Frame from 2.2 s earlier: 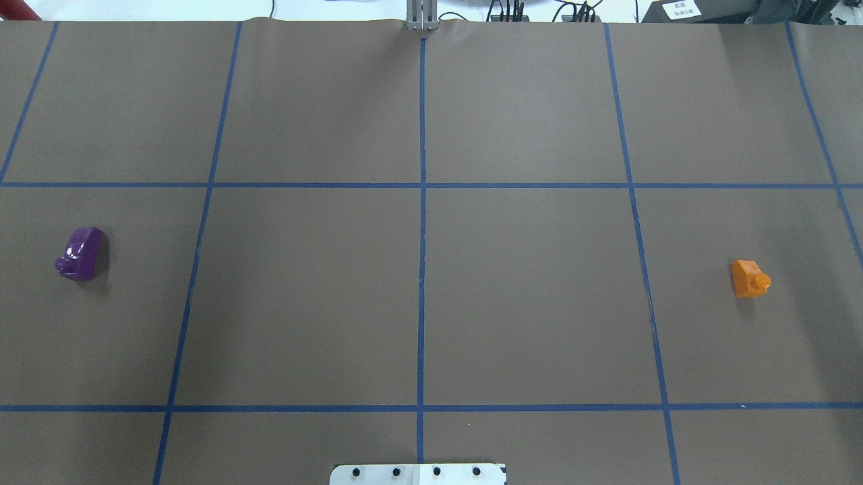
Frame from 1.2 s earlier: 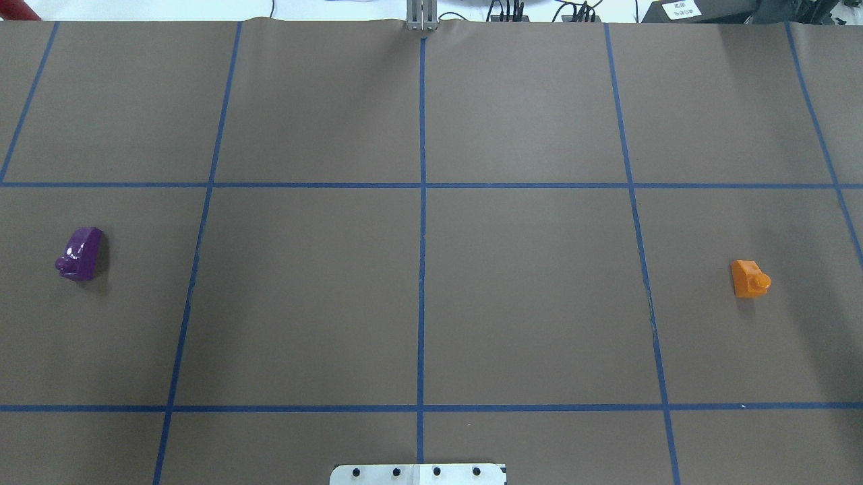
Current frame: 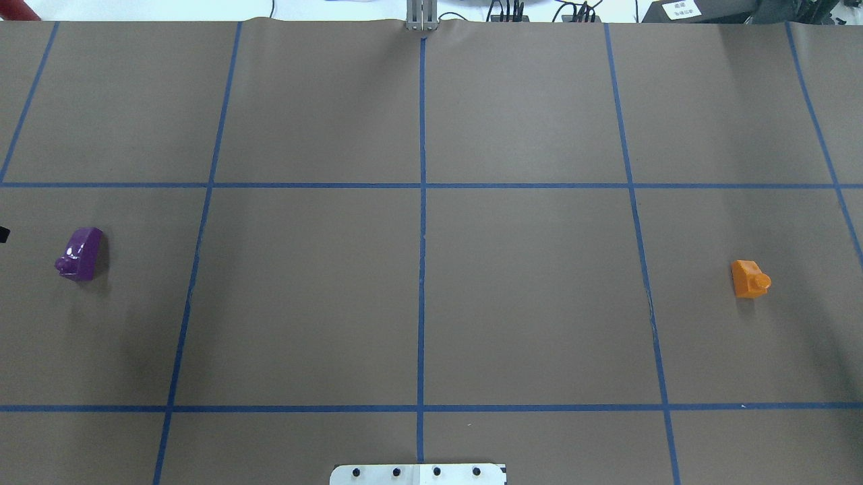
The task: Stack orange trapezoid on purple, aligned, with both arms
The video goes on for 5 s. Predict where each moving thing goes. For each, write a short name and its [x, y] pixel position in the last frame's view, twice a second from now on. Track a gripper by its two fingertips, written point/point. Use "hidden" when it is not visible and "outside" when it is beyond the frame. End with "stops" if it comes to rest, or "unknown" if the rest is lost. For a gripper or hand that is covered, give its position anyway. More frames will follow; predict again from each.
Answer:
purple trapezoid block: [81, 255] [81, 255] [81, 255] [81, 252] [83, 244] [120, 229] [291, 240] [372, 252] [414, 262] [417, 264] [420, 268]
robot's left gripper: outside/[8, 237] [25, 251]/[72, 255] [47, 254]/[91, 260] [62, 254]/[91, 258] [76, 243]/[93, 246] [152, 222]/[171, 225] [310, 245]/[329, 246] [393, 255]/[411, 255] [406, 266]/[425, 266] [409, 268]/[428, 268] [411, 271]/[430, 271]

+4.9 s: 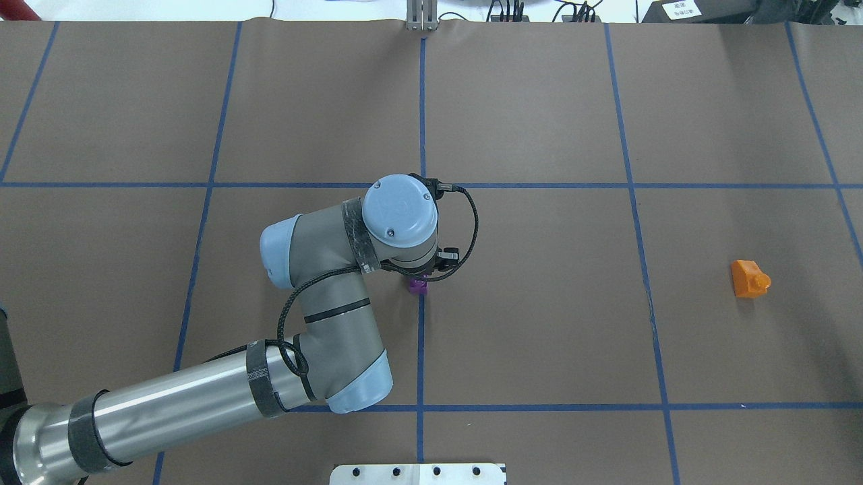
orange trapezoid block: [750, 279] [750, 279] [750, 279] [750, 279] [750, 279] [750, 279] [750, 279] [747, 280] [741, 276] [679, 246] [600, 232]
robot's left gripper: [411, 270]/[429, 270] [412, 272]/[431, 273] [397, 265]/[444, 267] [335, 246]/[390, 255] [172, 212]/[226, 231] [117, 203]/[169, 224] [117, 203]/[168, 224] [117, 205]/[168, 226] [117, 205]/[169, 226] [111, 208]/[163, 228] [61, 211]/[117, 227]
robot's right gripper: outside outside outside [813, 248]/[857, 234] [756, 262]/[807, 258] [745, 274]/[793, 271] [733, 278]/[774, 275] [736, 278]/[759, 276] [733, 275]/[751, 273] [672, 238]/[691, 237] [574, 229]/[594, 230]

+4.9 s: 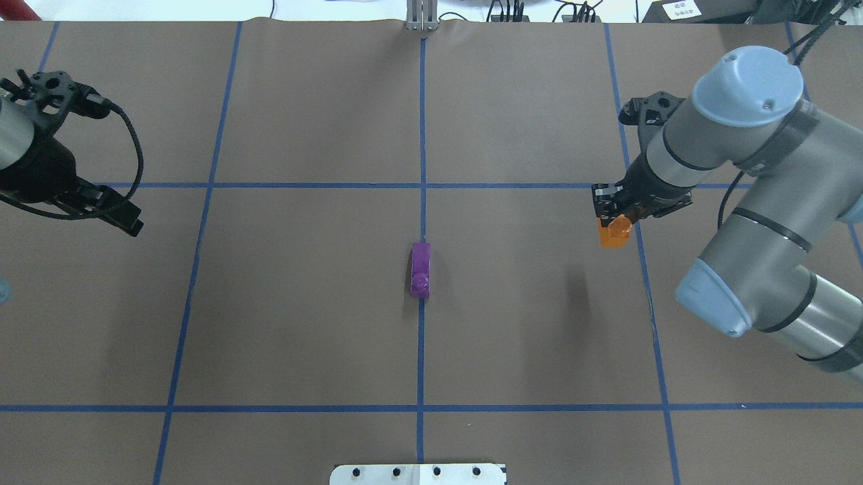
orange trapezoid block: [614, 229] [558, 242] [493, 257] [444, 267] [435, 269] [426, 271] stops
robot's left gripper: [82, 212]/[136, 230] [30, 209]/[92, 218] stops
robot's right gripper: [602, 224]/[622, 224] [508, 251]/[529, 253] [450, 257]/[471, 260] [423, 262]/[443, 264] [415, 263]/[436, 265] stops

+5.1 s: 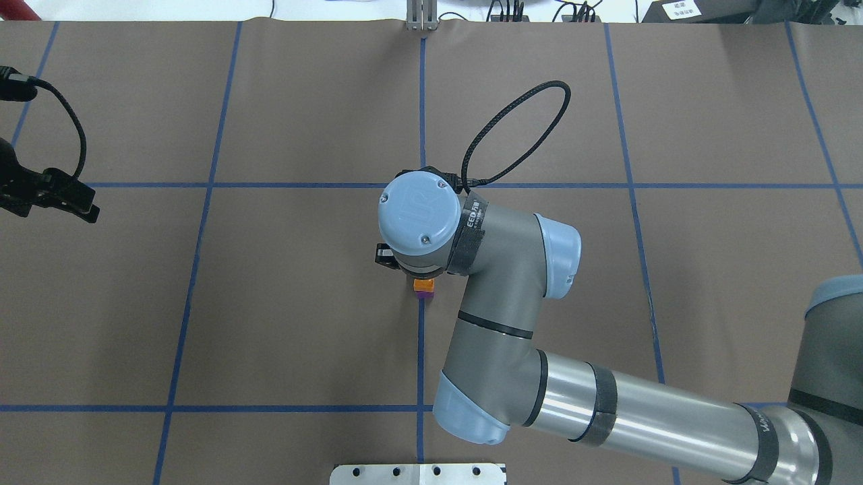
robot's left gripper: [32, 210]/[94, 216] [32, 210]/[94, 216] [32, 210]/[94, 217] [32, 210]/[95, 216] [30, 211]/[93, 218] outside/[50, 222] outside outside outside outside outside
robot's right gripper: [414, 269]/[434, 271] [415, 274]/[435, 275] [416, 276]/[435, 276] [405, 274]/[444, 274] [398, 256]/[452, 257] [430, 221]/[486, 223] [571, 201]/[626, 194] [757, 179]/[810, 165] outside outside outside

